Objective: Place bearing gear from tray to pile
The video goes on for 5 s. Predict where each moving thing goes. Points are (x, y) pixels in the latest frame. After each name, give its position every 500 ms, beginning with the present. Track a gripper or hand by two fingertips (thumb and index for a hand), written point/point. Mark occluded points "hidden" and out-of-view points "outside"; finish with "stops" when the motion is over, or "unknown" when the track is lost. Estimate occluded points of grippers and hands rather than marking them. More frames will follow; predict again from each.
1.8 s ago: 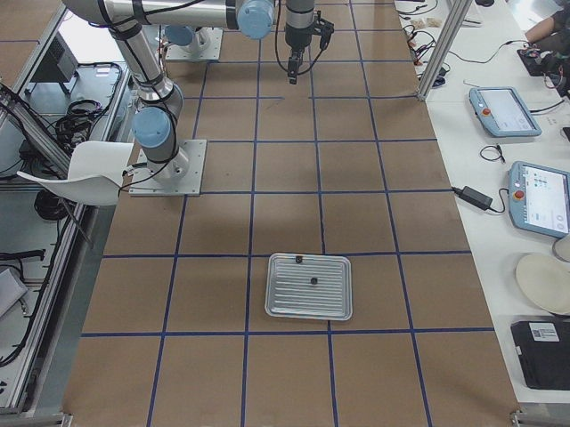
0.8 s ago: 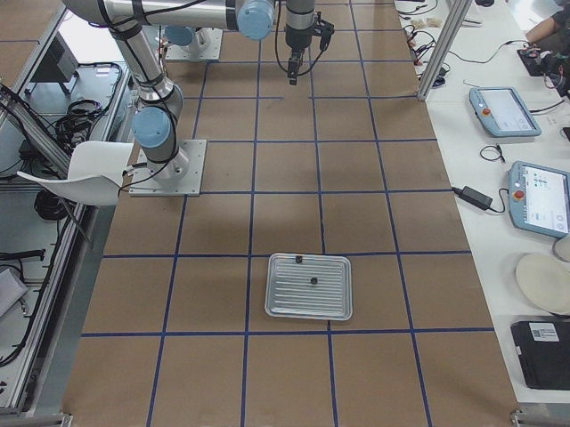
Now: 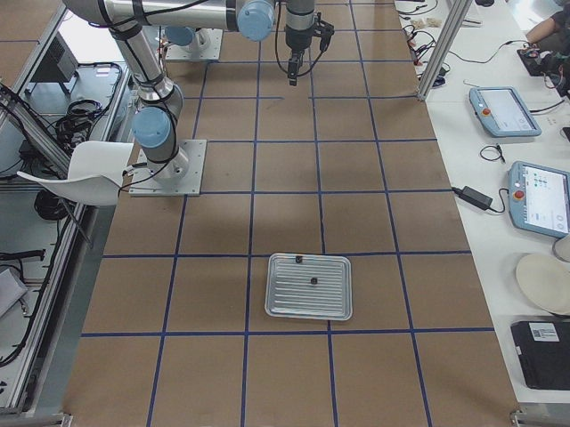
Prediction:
robot's right gripper: (299, 67)/(293, 85) (300, 70)/(295, 87) (306, 113)/(299, 131) (313, 173)/(309, 196) (319, 230)/(317, 256) (325, 257)/(323, 283) (325, 268)/(322, 292) (322, 271)/(320, 291) (321, 272)/(318, 290) (318, 275)/(316, 287) (317, 276)/(316, 286)

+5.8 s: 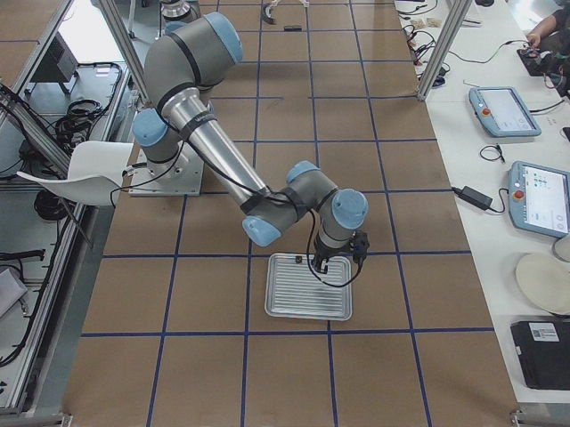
small black bearing gear: (319, 270) (336, 196) (331, 145) (315, 109) (301, 79) (293, 81) hidden hidden hidden (300, 63) (296, 79)
human hand: (535, 46)/(529, 45) (543, 47)/(536, 49) (537, 43)/(529, 46) (525, 38)/(515, 39) (516, 33)/(503, 34) outside outside outside outside outside outside
robot's left gripper: outside outside outside outside outside outside outside outside (298, 23)/(302, 34) (292, 62)/(296, 74) (287, 78)/(290, 90)
robot's right gripper: (318, 261)/(317, 267) (336, 194)/(335, 200) (336, 120)/(334, 125) (315, 85)/(313, 88) (298, 78)/(296, 81) (295, 79)/(293, 83) (312, 76)/(306, 88) (333, 95)/(328, 112) (334, 136)/(339, 157) (320, 183)/(335, 205) (301, 222)/(323, 241)

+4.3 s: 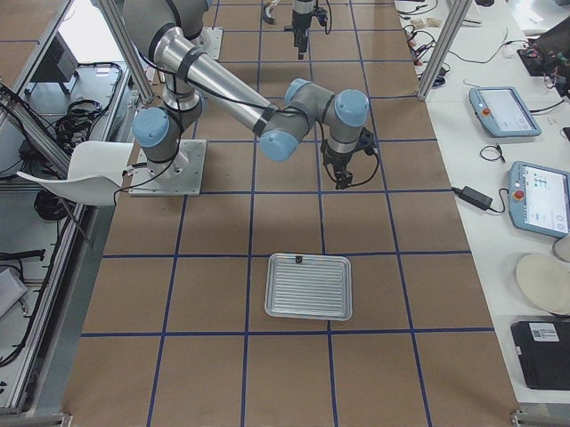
small black bearing gear: (301, 58) (297, 74) (294, 89) (296, 90) (300, 70) (305, 44) (310, 18) (302, 13) (296, 12) (295, 15) (293, 18)
small black bearing gear: (298, 260) (298, 260) (298, 260) (298, 260) hidden hidden hidden hidden hidden hidden (313, 239)
robot's left gripper: (295, 52)/(299, 63) (287, 76)/(290, 87) (291, 78)/(294, 90) (294, 80)/(296, 90) (296, 81)/(297, 85) (306, 52)/(306, 55) (307, 18)/(308, 20) (300, 7)/(300, 10) (295, 13)/(294, 15) (295, 11)/(294, 16) (297, 2)/(296, 11)
robot's right gripper: (325, 170)/(338, 192) (307, 211)/(327, 231) (294, 239)/(317, 256) (294, 252)/(318, 265) (293, 255)/(316, 266) (290, 255)/(313, 265) (289, 255)/(311, 264) (291, 257)/(309, 264) (294, 261)/(301, 264) (294, 261)/(301, 264) (307, 239)/(314, 242)

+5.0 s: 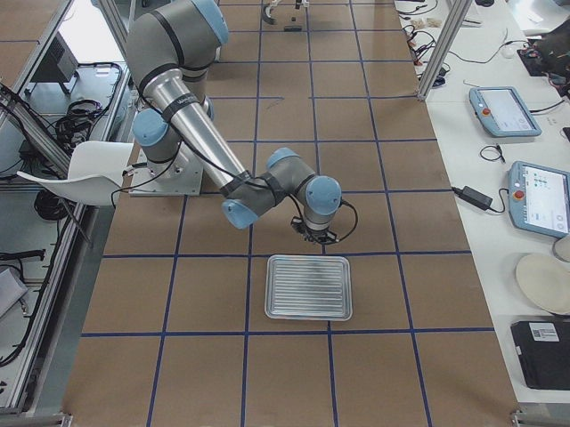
small black bearing gear: (313, 239) (329, 188) (336, 146) (326, 122) (316, 98) (307, 84) (301, 85) (294, 86) stops
robot's left gripper: (298, 1)/(296, 10) outside/(304, 3) outside outside outside outside outside outside (304, 17)/(303, 30) (289, 65)/(291, 79) (286, 79)/(288, 91)
robot's right gripper: (309, 236)/(316, 239) (331, 176)/(336, 180) (330, 117)/(334, 122) (317, 85)/(320, 89) (304, 82)/(307, 86) (294, 82)/(296, 86) (292, 78)/(298, 87) (311, 83)/(319, 98) (320, 88)/(324, 106) (313, 82)/(314, 101) (307, 83)/(305, 102)

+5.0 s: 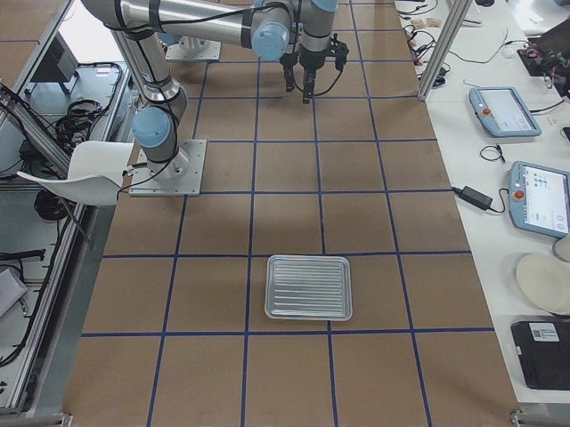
robot's left gripper: (286, 79)/(288, 92) (288, 85)/(289, 93) (292, 86)/(293, 93) (293, 85)/(294, 88) (299, 60)/(299, 63) (299, 25)/(299, 28) (291, 10)/(290, 12) (290, 11)/(290, 14) (292, 9)/(292, 14) outside/(299, 1) outside
robot's right gripper: (306, 82)/(305, 102) (305, 82)/(301, 100) (302, 76)/(299, 94) (301, 74)/(299, 92) (301, 75)/(299, 92) (301, 74)/(299, 91) (299, 71)/(298, 88) stops

